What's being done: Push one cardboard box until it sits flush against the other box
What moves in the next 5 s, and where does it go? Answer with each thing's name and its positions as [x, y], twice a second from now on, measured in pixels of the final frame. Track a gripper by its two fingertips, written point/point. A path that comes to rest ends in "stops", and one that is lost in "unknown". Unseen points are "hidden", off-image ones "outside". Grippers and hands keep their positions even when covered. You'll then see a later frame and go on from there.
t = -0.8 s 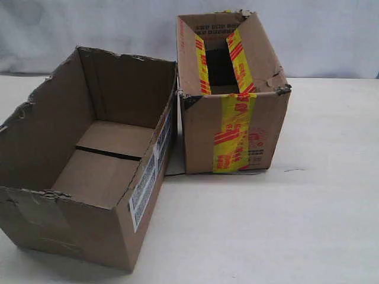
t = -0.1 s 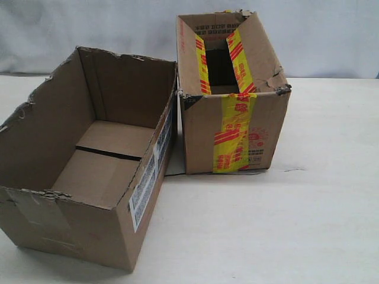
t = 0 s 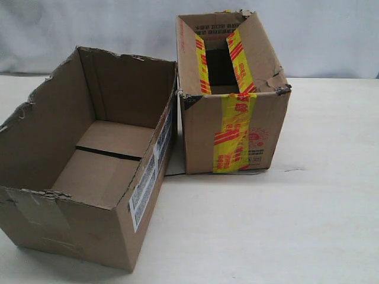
plain open cardboard box: [89, 160] [89, 160] [89, 160] [89, 160] [97, 145] [108, 126] [112, 112] [114, 103] [119, 99] [120, 94] [120, 94]
robot's left gripper: outside outside [8, 188]/[8, 188] [49, 237]/[49, 237] [81, 212]/[81, 212] [113, 182]/[113, 182] [114, 155]/[114, 155] [115, 142]/[115, 142] [126, 138]/[126, 138] [150, 116]/[150, 116] outside

